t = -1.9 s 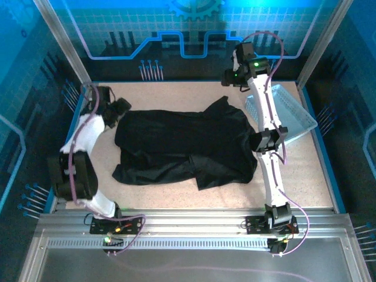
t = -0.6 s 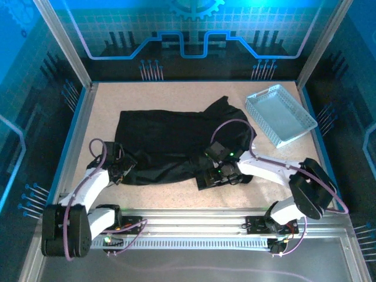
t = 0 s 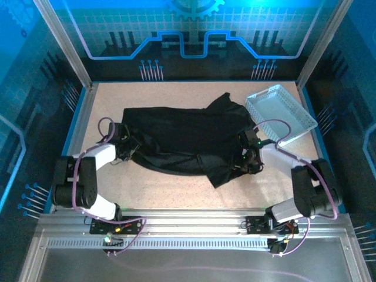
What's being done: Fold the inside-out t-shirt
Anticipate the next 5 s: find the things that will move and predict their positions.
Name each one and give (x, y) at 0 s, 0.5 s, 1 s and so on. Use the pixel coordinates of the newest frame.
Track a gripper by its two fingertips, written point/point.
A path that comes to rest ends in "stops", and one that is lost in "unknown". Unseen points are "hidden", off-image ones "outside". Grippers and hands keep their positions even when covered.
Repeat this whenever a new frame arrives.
black t-shirt: (193, 139) (193, 133) (193, 133) (193, 133) (194, 133) (195, 134) (196, 135) (198, 133) (201, 129) stops
robot's left gripper: (131, 153)/(138, 145) (126, 146)/(135, 136) (122, 153)/(131, 143) (121, 153)/(131, 143) (119, 143)/(129, 135) (136, 138)/(146, 134) (140, 137)/(146, 135) (146, 115)/(146, 115) (148, 104)/(154, 103) (131, 121)/(143, 118) (143, 123)/(151, 120)
robot's right gripper: (233, 167)/(245, 170) (221, 156)/(235, 156) (213, 180)/(226, 176) (220, 175)/(223, 174) (252, 176)/(252, 176) (260, 178)/(261, 179) (262, 176)/(262, 177) (264, 176)/(264, 176) (264, 173)/(265, 174) stops

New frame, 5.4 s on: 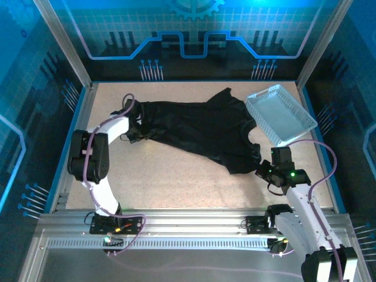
black t-shirt: (201, 129) (201, 129) (201, 129) (201, 129) (201, 129) (200, 128) (199, 127) (192, 138) (189, 138) (188, 115) (188, 114)
robot's left gripper: (145, 137)/(145, 137) (134, 152)/(137, 150) (141, 129)/(147, 125) (144, 136)/(150, 132) (146, 138)/(151, 134) (150, 135)/(150, 134) (137, 131)/(138, 131) (107, 165)/(107, 165) (116, 154)/(116, 154) (106, 83)/(106, 83) (100, 92)/(101, 92)
robot's right gripper: (262, 171)/(263, 171) (269, 170)/(269, 170) (271, 168)/(271, 168) (271, 167)/(272, 168) (271, 167)/(271, 167) (271, 167)/(271, 167) (276, 159)/(277, 159) (273, 163)/(273, 163) (271, 159)/(271, 160) (281, 84)/(281, 84) (278, 91)/(278, 92)

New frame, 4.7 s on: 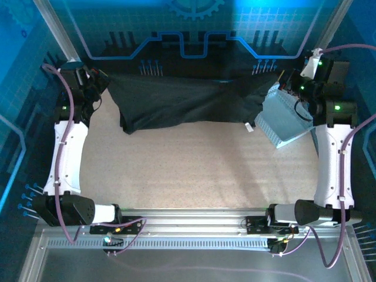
black t-shirt: (187, 102) (188, 123) (189, 144) (188, 140) (188, 138) (187, 137) (187, 137) (187, 137) (186, 138) (184, 139) (182, 142)
robot's left gripper: (101, 76)/(101, 75) (102, 120)/(103, 119) (108, 175)/(108, 175) (114, 162)/(114, 162) (121, 146)/(121, 145) (119, 146)/(119, 146) (114, 148)/(122, 139) (137, 162)/(148, 153) (129, 163)/(138, 152) (129, 150)/(140, 137) (135, 155)/(146, 143)
robot's right gripper: (283, 76)/(283, 76) (280, 119)/(280, 119) (267, 173)/(268, 174) (262, 149)/(262, 149) (253, 129)/(253, 129) (251, 121)/(251, 121) (240, 117)/(253, 118) (239, 151)/(251, 154) (244, 159)/(254, 164) (233, 146)/(245, 149) (232, 154)/(243, 157)

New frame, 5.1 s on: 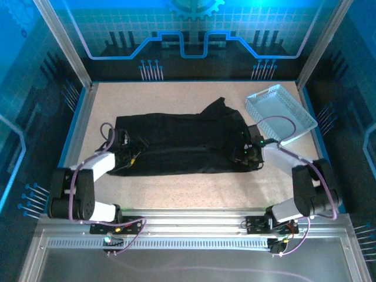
black t-shirt: (181, 142) (179, 146) (179, 146) (184, 153) (186, 156) stops
robot's left gripper: (134, 159)/(145, 146) (138, 131)/(152, 119) (152, 136)/(167, 126) (156, 148)/(171, 139) (148, 133)/(164, 123) (138, 132)/(154, 120) (134, 135)/(148, 123) (113, 131)/(127, 118) (111, 133)/(122, 124) (113, 135)/(121, 128) (115, 135)/(120, 131)
robot's right gripper: (235, 158)/(246, 162) (230, 125)/(242, 128) (218, 124)/(229, 125) (235, 141)/(245, 145) (228, 106)/(239, 109) (218, 106)/(227, 106) (220, 108)/(226, 108) (224, 108)/(224, 108) (224, 107)/(224, 107) (224, 106)/(224, 106) (226, 105)/(227, 105)

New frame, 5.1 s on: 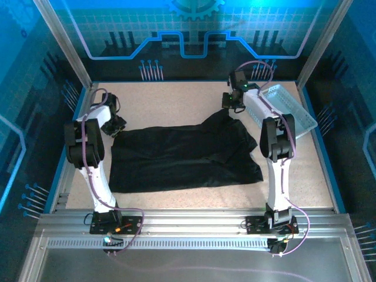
black t-shirt: (186, 156) (186, 155) (186, 148) (185, 145) (184, 151) (185, 155) (185, 158) (184, 159) (184, 159) (184, 157) (183, 153)
robot's left gripper: (115, 135)/(119, 132) (118, 133)/(118, 133) (109, 121)/(109, 121) (108, 127)/(109, 127) (108, 137)/(109, 137) (106, 152)/(106, 152) (108, 166)/(108, 166) (111, 178)/(114, 171) (119, 151)/(125, 143) (126, 153)/(132, 143) (119, 148)/(126, 137)
robot's right gripper: (227, 105)/(227, 105) (229, 101)/(230, 101) (230, 86)/(230, 86) (231, 96)/(231, 96) (233, 111)/(234, 111) (242, 134)/(243, 134) (248, 154)/(248, 154) (245, 160)/(252, 162) (228, 140)/(240, 141) (225, 133)/(234, 135) (232, 128)/(241, 131)

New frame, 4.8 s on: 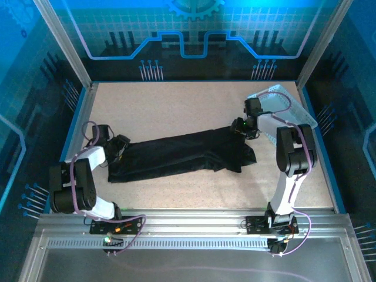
black t-shirt: (183, 153) (183, 154) (184, 154) (186, 153) (188, 152) (186, 148) (190, 152) (190, 153) (191, 154) (193, 155) (194, 156)
robot's left gripper: (121, 153)/(127, 143) (123, 135)/(131, 125) (112, 150)/(118, 138) (133, 138)/(143, 128) (135, 149)/(144, 139) (146, 117)/(155, 107) (167, 113)/(182, 107) (164, 122)/(177, 115) (202, 120)/(217, 119) (171, 131)/(191, 130) (154, 189)/(171, 185)
robot's right gripper: (234, 130)/(243, 133) (215, 126)/(225, 127) (226, 129)/(236, 133) (228, 125)/(240, 128) (229, 141)/(241, 144) (220, 165)/(232, 168) (220, 156)/(233, 157) (220, 164)/(233, 164) (206, 187)/(219, 185) (219, 182)/(231, 182) (221, 194)/(233, 193)

